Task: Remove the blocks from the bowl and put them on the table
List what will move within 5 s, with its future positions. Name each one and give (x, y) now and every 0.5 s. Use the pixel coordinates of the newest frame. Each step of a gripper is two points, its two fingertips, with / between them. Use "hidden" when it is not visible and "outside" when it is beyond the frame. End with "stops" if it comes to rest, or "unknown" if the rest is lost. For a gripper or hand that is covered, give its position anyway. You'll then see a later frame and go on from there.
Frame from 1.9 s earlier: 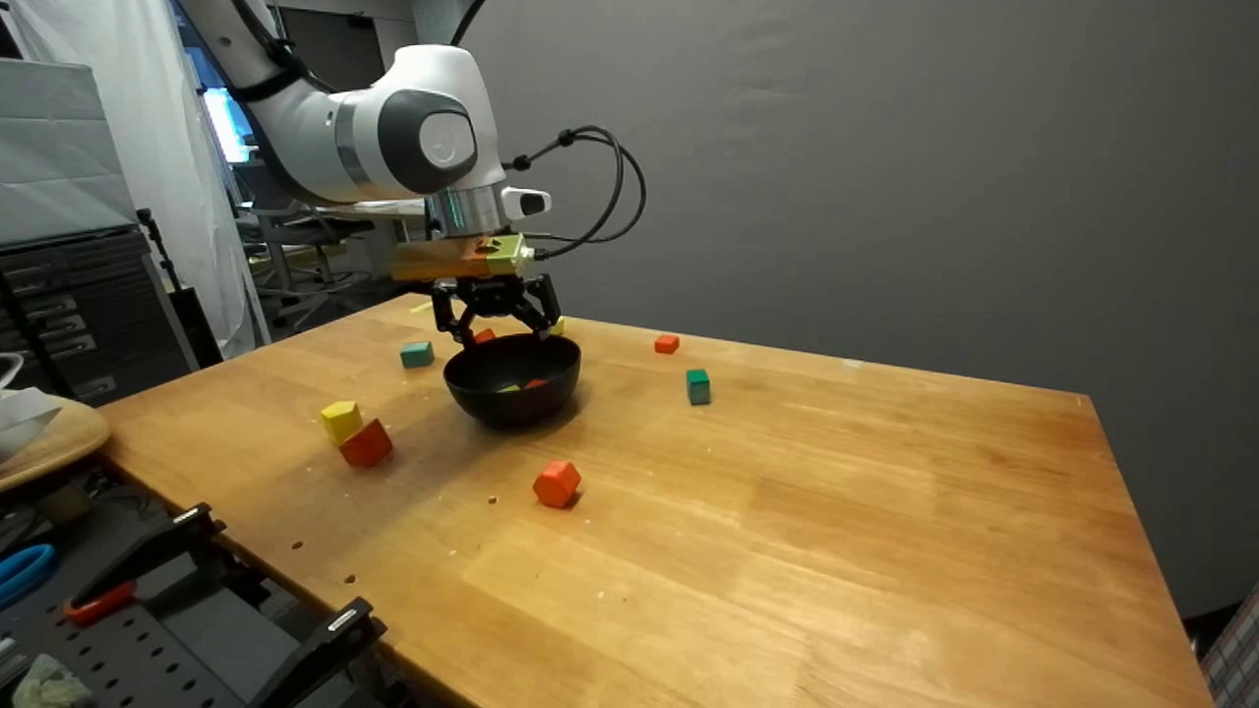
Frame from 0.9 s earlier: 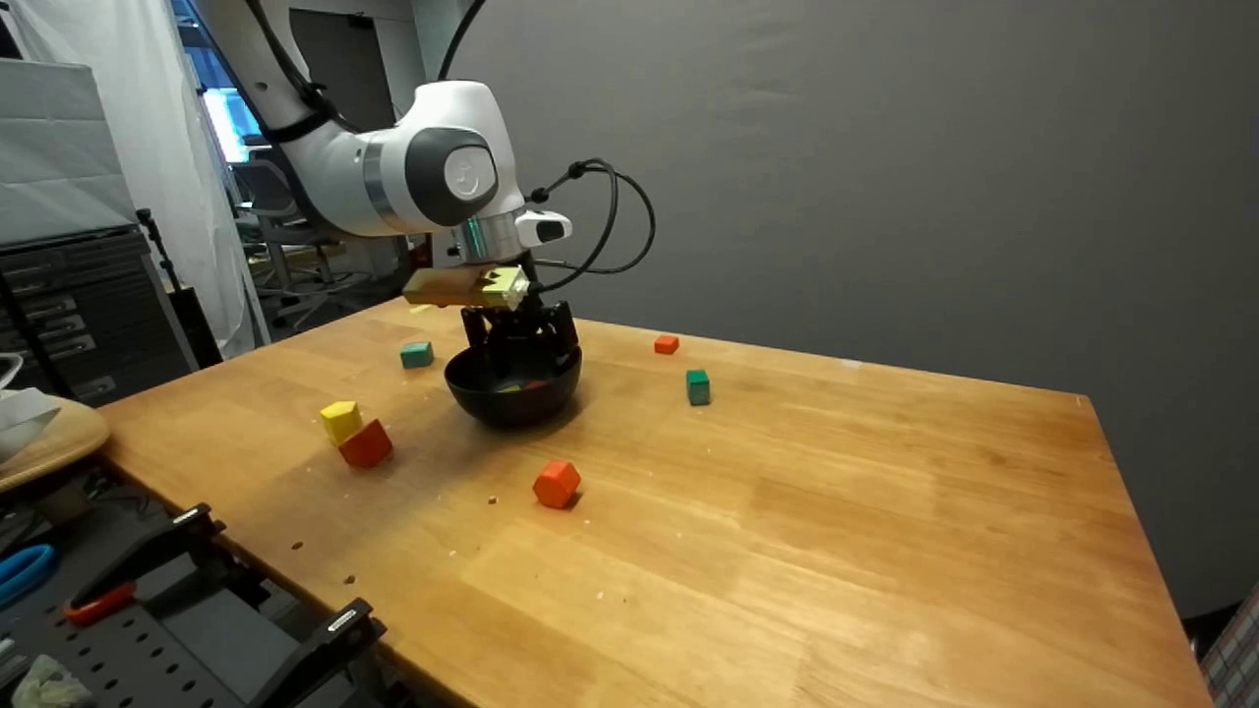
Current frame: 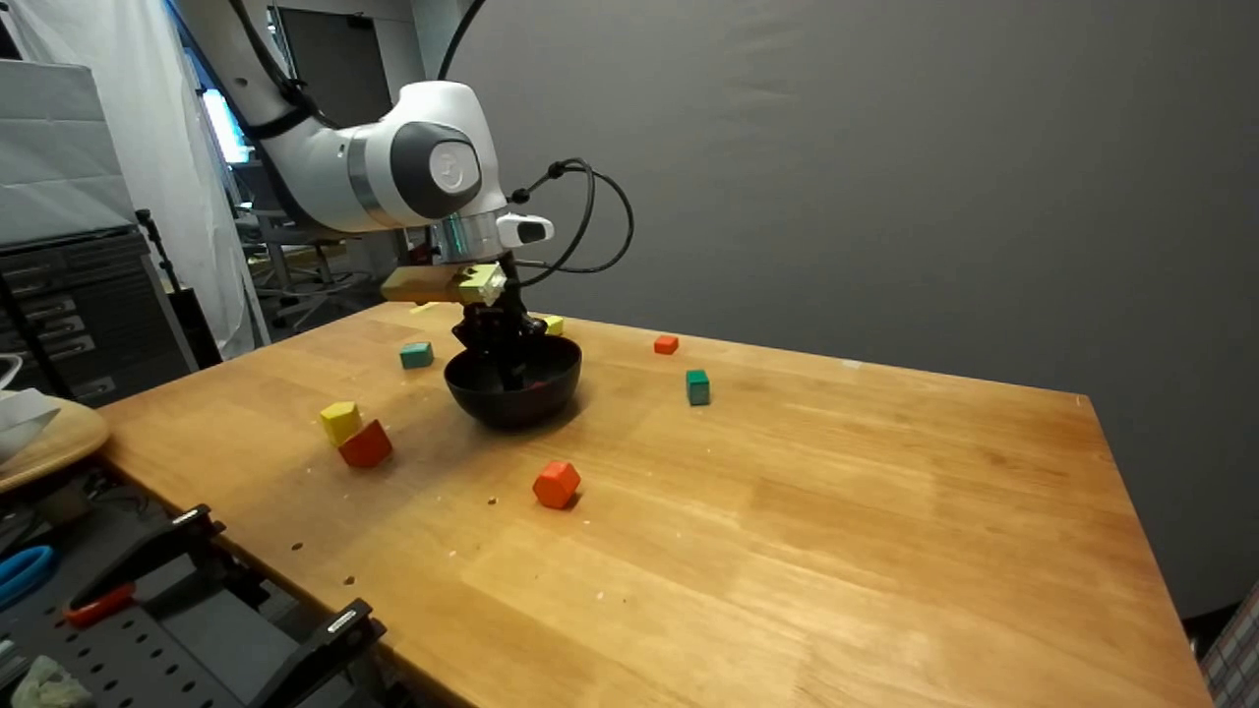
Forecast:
gripper: (515, 390)/(512, 390) (535, 383)/(519, 382) (544, 374)/(530, 374) (552, 363)/(544, 363) (564, 359)/(532, 358) (559, 375)/(504, 371) (552, 387)/(500, 381) (547, 385)/(524, 383) (537, 382)/(532, 382) (563, 374)/(528, 374) (577, 379)/(520, 379)

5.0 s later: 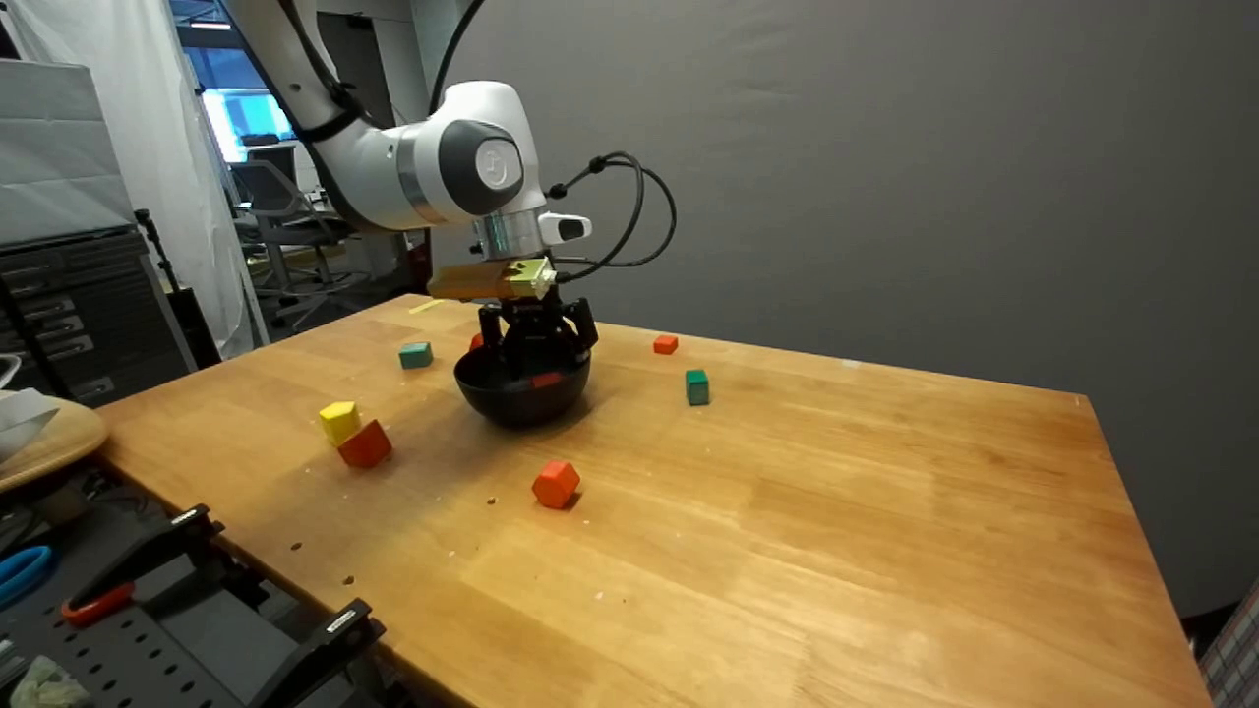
red cube block: (545, 385) (539, 382) (533, 378) (558, 391) (583, 404) (608, 431) (621, 456) stops
gripper: (577, 379)/(520, 379) (559, 397)/(507, 396) (552, 394)/(522, 393) (538, 339)/(508, 338) (582, 381)/(550, 375) (616, 455)/(589, 438) (624, 392)/(571, 367) (525, 275)/(467, 258) (490, 317)/(441, 294) (510, 352)/(462, 327) (515, 397)/(469, 371)

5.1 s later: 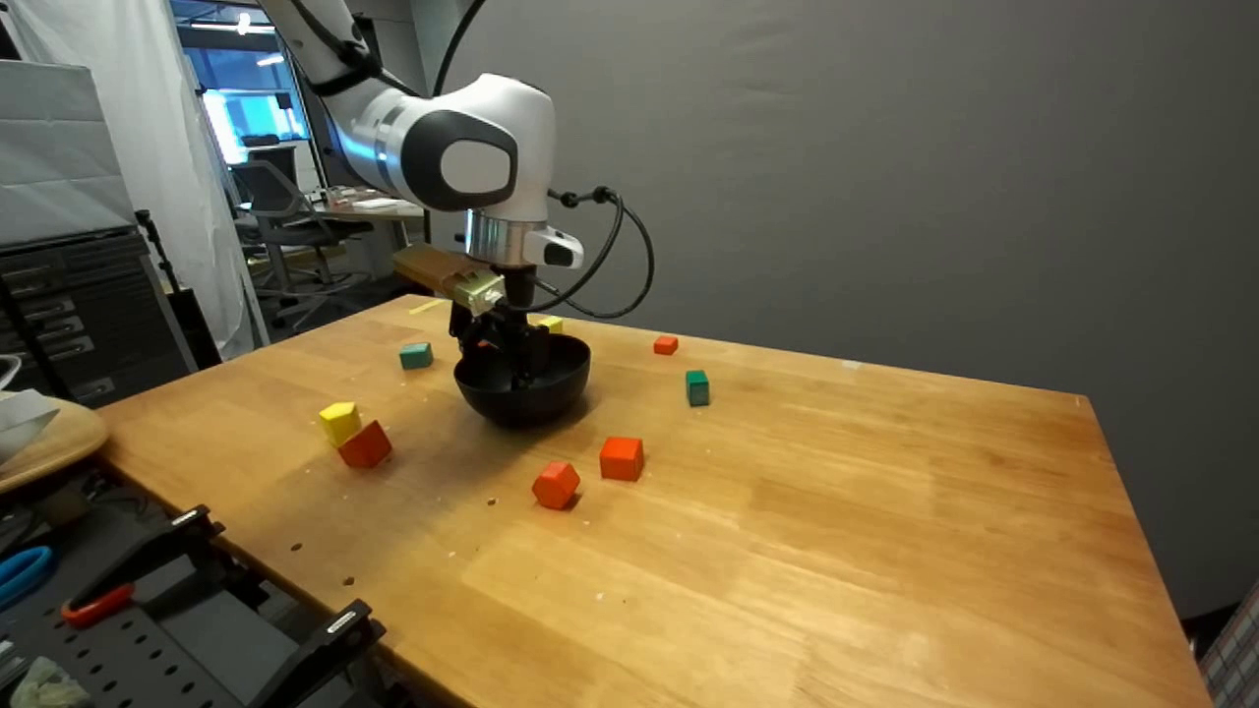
small yellow block: hidden hidden hidden hidden hidden hidden hidden (613, 345) (626, 395) (649, 409) (659, 405)
gripper: (516, 402)/(470, 376) (531, 403)/(485, 379) (558, 386)/(508, 369) (568, 382)/(518, 366) (554, 411)/(515, 396) (546, 403)/(533, 398) (569, 364)/(558, 359) (634, 361)/(620, 356) (626, 388)/(612, 383) (651, 410)/(609, 393) (616, 311)/(555, 291)

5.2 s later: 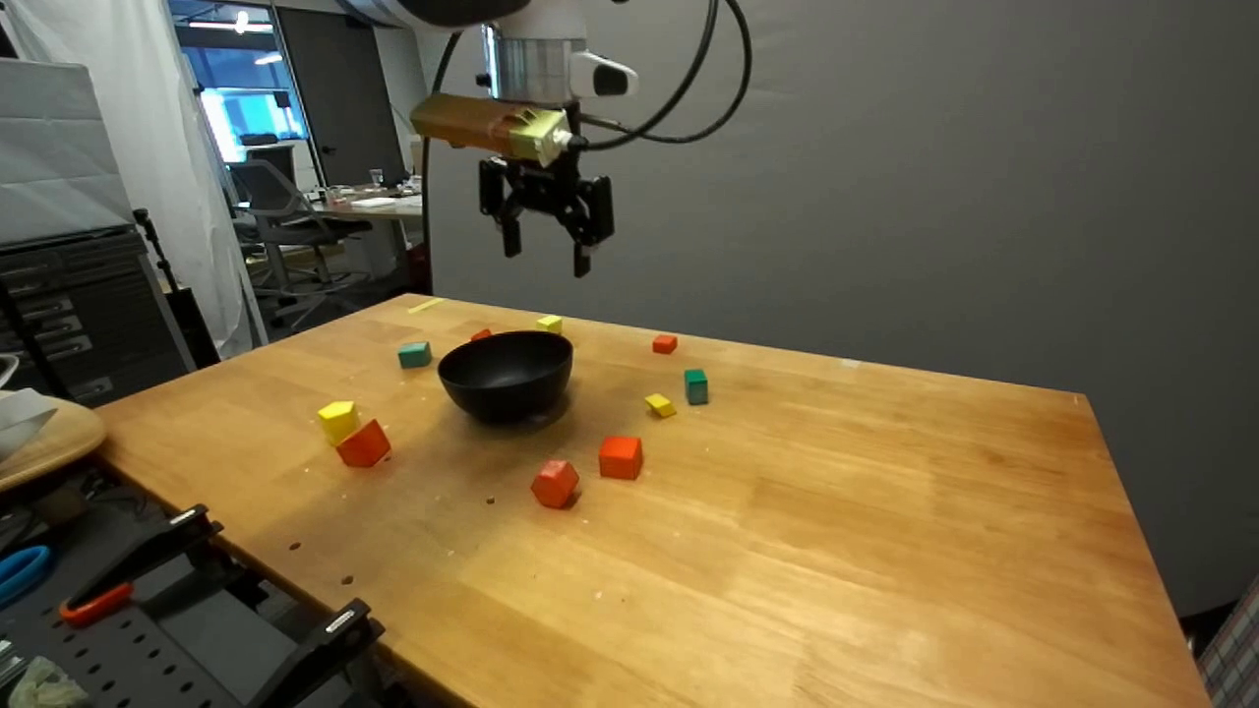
yellow-green block: hidden hidden hidden hidden hidden hidden hidden hidden (602, 332) (614, 351) (634, 383)
gripper: (582, 276)/(517, 259) (505, 259)/(437, 241) (516, 299)/(452, 284) (518, 362)/(459, 348) (515, 384)/(459, 370) (521, 407)/(466, 393) (519, 408)/(491, 401) (539, 371)/(515, 365) (610, 314)/(583, 310) (632, 385)/(608, 372) (665, 411)/(640, 391)

